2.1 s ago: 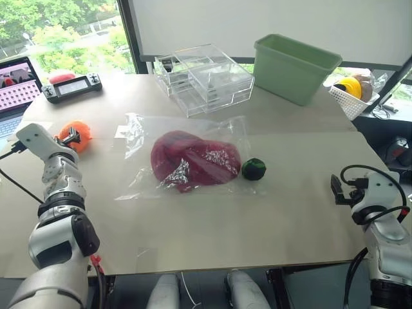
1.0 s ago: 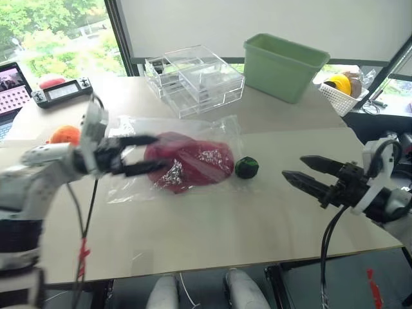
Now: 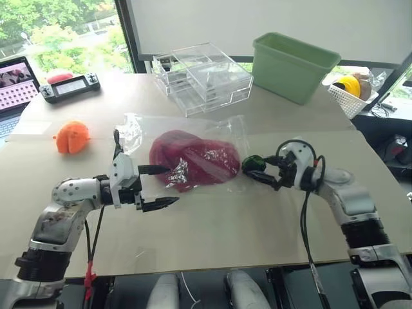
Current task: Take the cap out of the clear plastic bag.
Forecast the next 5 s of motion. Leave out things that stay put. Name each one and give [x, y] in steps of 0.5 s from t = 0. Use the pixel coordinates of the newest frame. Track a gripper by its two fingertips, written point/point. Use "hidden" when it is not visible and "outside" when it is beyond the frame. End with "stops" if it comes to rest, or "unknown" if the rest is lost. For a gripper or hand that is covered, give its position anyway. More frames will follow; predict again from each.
red baseball cap: [192, 160] [192, 160] [193, 160] [194, 160] [189, 161] [189, 161] [190, 162] [196, 160] [199, 160] stops
clear plastic bag: [187, 156] [187, 156] [188, 156] [190, 156] [184, 157] [184, 157] [186, 157] [191, 156] [195, 156] stops
dark green ball: [254, 166] [253, 167] [271, 150] [297, 127] [325, 151] [326, 151] [329, 152] [334, 154] [338, 157] stops
orange plush toy: [72, 137] [72, 137] [74, 137] [75, 137] [68, 140] [68, 140] [70, 140] [78, 137] [82, 135] stops
left gripper: [171, 169]/[180, 198] [177, 173]/[190, 198] [177, 175]/[191, 198] [177, 174]/[192, 197] [178, 172]/[194, 194] [178, 172]/[194, 194] [183, 174]/[197, 199] [193, 180]/[205, 209] [220, 178]/[237, 206] [232, 175]/[244, 198] [240, 173]/[244, 191]
right gripper: [261, 159]/[243, 172] [255, 159]/[238, 171] [273, 143]/[259, 153] [298, 120]/[286, 130] [325, 140]/[314, 150] [327, 136]/[311, 143] [334, 123]/[311, 130] [264, 186]/[253, 210] [279, 192]/[264, 215] [282, 194]/[265, 216] [284, 198]/[267, 218]

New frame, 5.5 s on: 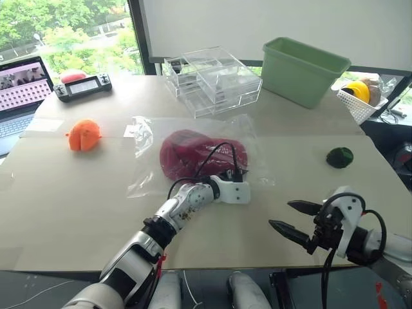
red baseball cap: [202, 157] [197, 156] [184, 157] [169, 158] [163, 150] [156, 151] [159, 145] [174, 137] [178, 142] stops
clear plastic bag: [198, 154] [193, 153] [179, 153] [167, 154] [163, 148] [157, 152] [160, 147] [172, 138] [173, 142] stops
dark green ball: [339, 158] [340, 159] [338, 157] [339, 158] [338, 158] [328, 154] [324, 153] [332, 155] stops
left gripper: [248, 171]/[245, 182] [236, 174]/[235, 179] [207, 184]/[207, 187] [163, 191]/[158, 196] [137, 168]/[132, 190] [111, 164]/[118, 190] [106, 156]/[125, 171] [143, 151]/[154, 160] [165, 166]/[174, 181] [192, 166]/[210, 191] [196, 161]/[215, 185]
right gripper: [287, 203]/[268, 221] [285, 200]/[266, 218] [281, 199]/[263, 217] [276, 195]/[258, 214] [273, 195]/[256, 212] [272, 195]/[256, 213] [271, 194]/[255, 212] [270, 192]/[254, 210] [271, 192]/[255, 209] [275, 190]/[258, 208] [276, 191]/[259, 209]

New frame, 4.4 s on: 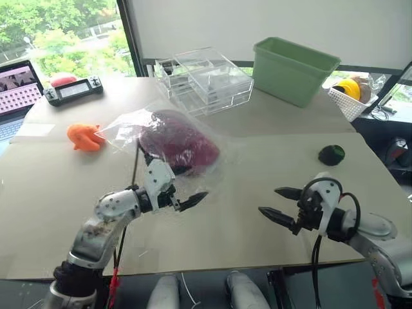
red baseball cap: [178, 142] [179, 143] [178, 142] [177, 142] [169, 142] [164, 138] [164, 138] [160, 139] [158, 133] stops
clear plastic bag: [173, 143] [174, 144] [173, 142] [171, 140] [159, 139] [152, 133] [151, 133] [147, 133] stops
orange plush toy: [86, 137] [87, 137] [87, 137] [87, 137] [84, 138] [84, 136] [82, 136] [77, 138] stops
left gripper: [191, 167]/[209, 192] [197, 162]/[217, 186] [191, 157]/[209, 181] [189, 162]/[199, 174] [162, 164]/[164, 165] [154, 151]/[156, 153] [158, 151]/[160, 154] [160, 151]/[162, 153] stops
right gripper: [274, 190]/[258, 208] [276, 191]/[259, 209] [277, 191]/[259, 209] [277, 189]/[259, 206] [266, 185]/[249, 204] [191, 162]/[174, 183] [188, 162]/[175, 170] [180, 148]/[170, 173] [175, 153]/[169, 169] [176, 153]/[170, 169] [186, 152]/[178, 164]

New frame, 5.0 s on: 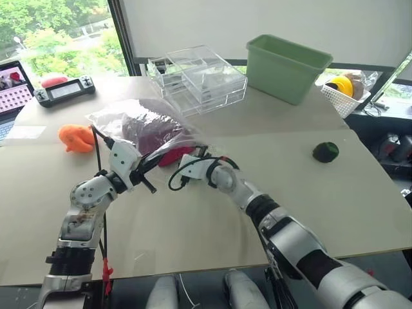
red baseball cap: [158, 134] [156, 135] [154, 134] [156, 135] [169, 144] [197, 149] [246, 133] [279, 105] [215, 149] [227, 153] [227, 154]
clear plastic bag: [147, 133] [145, 133] [143, 133] [144, 134] [151, 135] [155, 135] [153, 146] [171, 176] [183, 175] [181, 176] [180, 182]
orange plush toy: [77, 138] [75, 139] [73, 140] [72, 141] [75, 140] [82, 137] [83, 137] [83, 137] [86, 136] [88, 136] [84, 138]
left gripper: [162, 153]/[164, 156] [162, 153]/[164, 156] [164, 153]/[166, 156] [166, 155]/[168, 157] [167, 158]/[169, 160] [167, 160]/[169, 162] [164, 180]/[164, 183] [157, 207]/[156, 212] [167, 200]/[161, 209] [169, 199]/[162, 213] [171, 207]/[173, 235]
right gripper: [186, 152]/[178, 164] [180, 152]/[174, 162] [181, 152]/[177, 159] [184, 153]/[182, 156] [206, 163]/[204, 167] [244, 163]/[242, 166] [313, 123]/[313, 128] [312, 96]/[312, 100] [222, 173]/[220, 178] [226, 194]/[219, 206] [238, 185]/[224, 207]

